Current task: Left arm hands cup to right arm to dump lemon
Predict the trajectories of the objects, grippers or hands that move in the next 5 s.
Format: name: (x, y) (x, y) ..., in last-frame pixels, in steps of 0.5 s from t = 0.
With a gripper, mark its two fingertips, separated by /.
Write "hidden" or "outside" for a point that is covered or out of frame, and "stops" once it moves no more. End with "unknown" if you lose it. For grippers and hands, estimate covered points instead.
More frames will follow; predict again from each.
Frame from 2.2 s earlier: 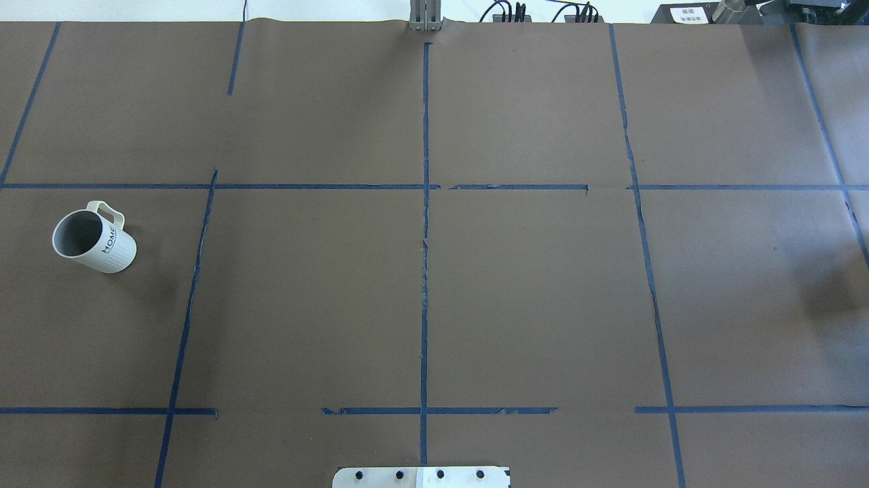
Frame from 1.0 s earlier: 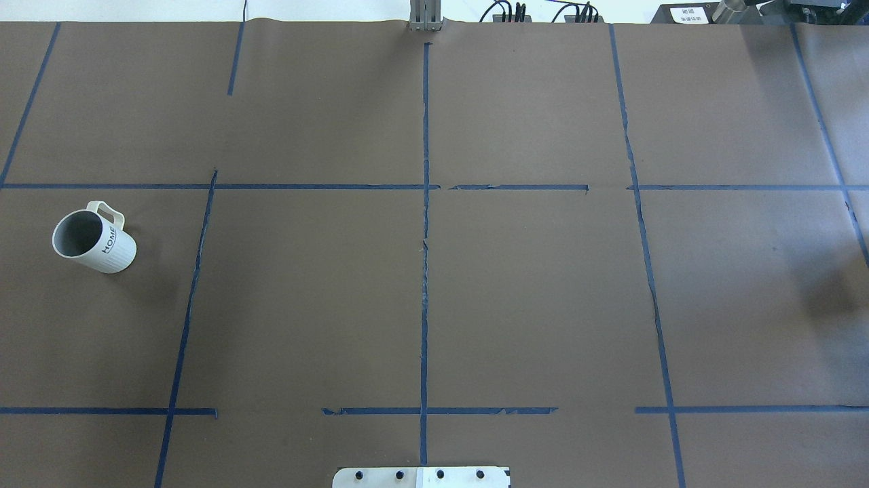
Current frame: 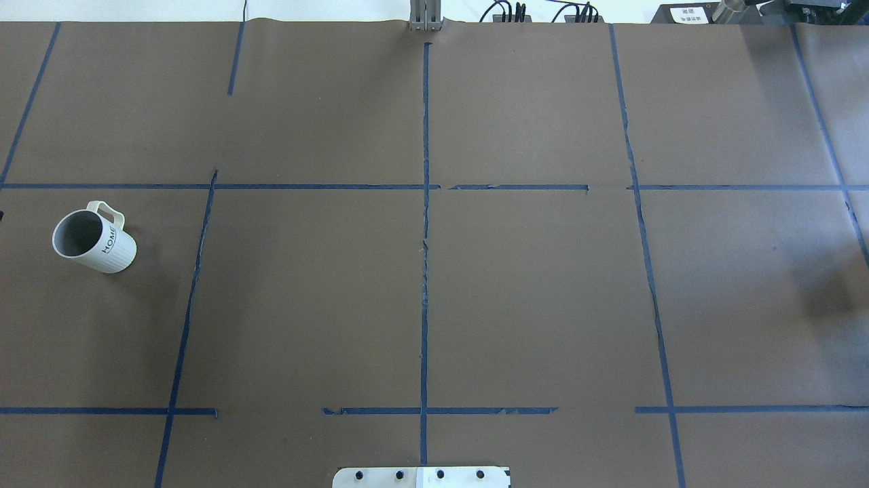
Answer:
white mug: (95, 240) (95, 240) (95, 240) (98, 237) (125, 213) (164, 180) (202, 147) (258, 139) (315, 121) (353, 129) (367, 142)
robot's left gripper: outside outside/(53, 230) (21, 237)/(74, 239) (58, 232)/(79, 231) (71, 226)/(73, 226) (106, 180)/(108, 180) (167, 141)/(169, 141) (241, 134)/(244, 133) (280, 121)/(282, 120) (321, 131)/(323, 130) (338, 147)/(340, 146)
robot's right gripper: outside outside outside outside outside (866, 175)/outside (762, 159)/(797, 130) (650, 151)/(679, 118) (491, 162)/(527, 127) (398, 195)/(441, 158) (364, 198)/(410, 161)

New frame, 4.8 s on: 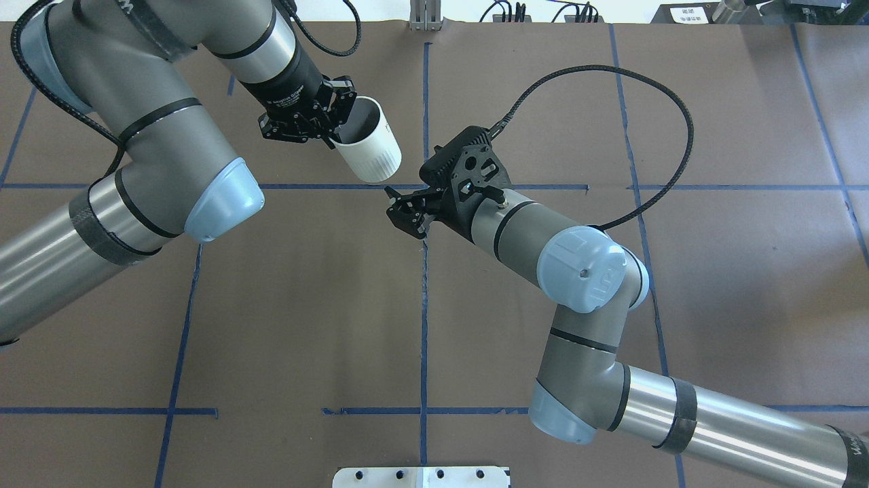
white mug: (365, 140) (371, 147) (374, 148) (376, 149) (379, 150) (382, 151) (384, 153) (391, 153) (401, 154) (410, 154) (504, 140)
robot's left gripper: (333, 142)/(336, 141) (342, 152)/(344, 151) (344, 154)/(347, 153) (346, 155)/(348, 154) (348, 155)/(351, 154) (352, 158)/(354, 157) (355, 162)/(358, 161) (354, 165)/(374, 153) (310, 152)/(365, 119) (211, 138)/(266, 119) (106, 123)/(160, 123)
robot's right gripper: (371, 198)/(417, 161) (356, 196)/(402, 160) (351, 189)/(397, 154) (344, 186)/(390, 152) (343, 186)/(389, 151) (343, 186)/(389, 151) (344, 186)/(389, 152) (345, 183)/(387, 153) (352, 186)/(393, 157) (378, 188)/(417, 160) (471, 168)/(512, 149)

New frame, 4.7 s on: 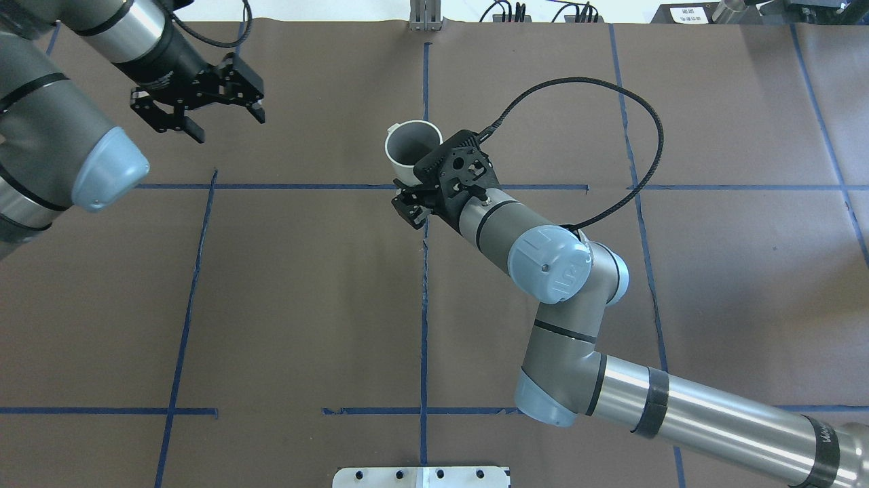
white mug: (414, 155) (560, 130) (677, 144) (790, 163) (857, 174) hidden hidden hidden hidden hidden hidden
robot's left gripper: (166, 128)/(220, 118) (75, 129)/(130, 132) (29, 131)/(86, 137) (16, 132)/(77, 137) (17, 134)/(78, 138) (25, 134)/(87, 137) stops
robot's right gripper: (407, 182)/(446, 156) (516, 159)/(558, 143) (642, 143)/(688, 134) (760, 172)/(805, 167) (844, 213)/outside outside outside outside outside outside outside

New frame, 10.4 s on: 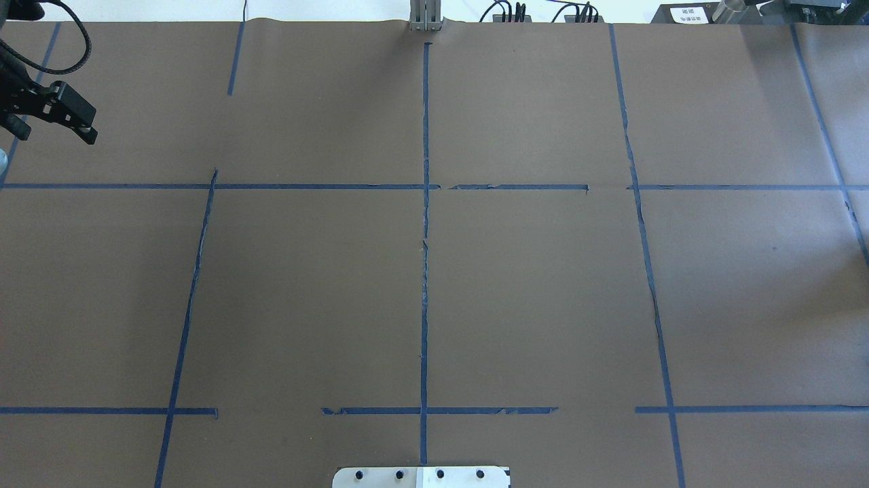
white mug: hidden hidden hidden hidden (846, 94) (702, 72) (559, 89) (488, 131) (459, 143) (438, 149) (429, 151)
robot's left gripper: (30, 135)/(91, 139) (30, 135)/(91, 139) (30, 136)/(92, 140) (33, 136)/(94, 140) (59, 140)/(118, 145) (122, 154)/(181, 156) (206, 155)/(261, 145) (252, 142)/(307, 124) (307, 158)/(362, 135) (344, 167)/(401, 140) (357, 161)/(413, 133)
robot's right gripper: outside outside outside outside (803, 139)/(847, 114) (648, 109)/(691, 84) (511, 126)/(553, 103) (449, 167)/(491, 144) (410, 183)/(453, 159) (405, 183)/(448, 159) (397, 185)/(441, 161)

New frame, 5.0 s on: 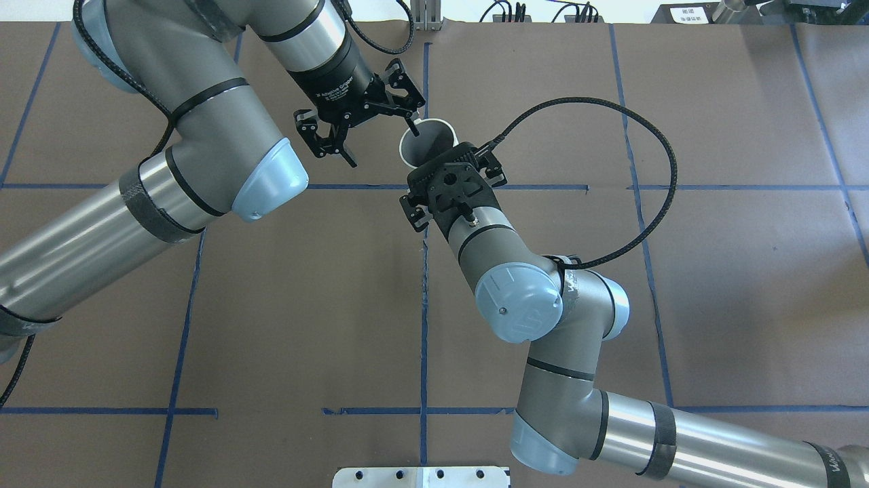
robot's left gripper: (357, 161)/(413, 133) (361, 171)/(417, 144) (372, 179)/(416, 156) (384, 177)/(409, 164) (386, 176)/(410, 163) (386, 176)/(409, 164) (393, 173)/(400, 169) (394, 172)/(399, 169) (396, 171)/(398, 170) stops
robot's right gripper: (397, 184)/(441, 160) (392, 186)/(436, 162) (388, 185)/(433, 162) (388, 186)/(432, 163) (386, 190)/(431, 166) (386, 192)/(430, 168) stops

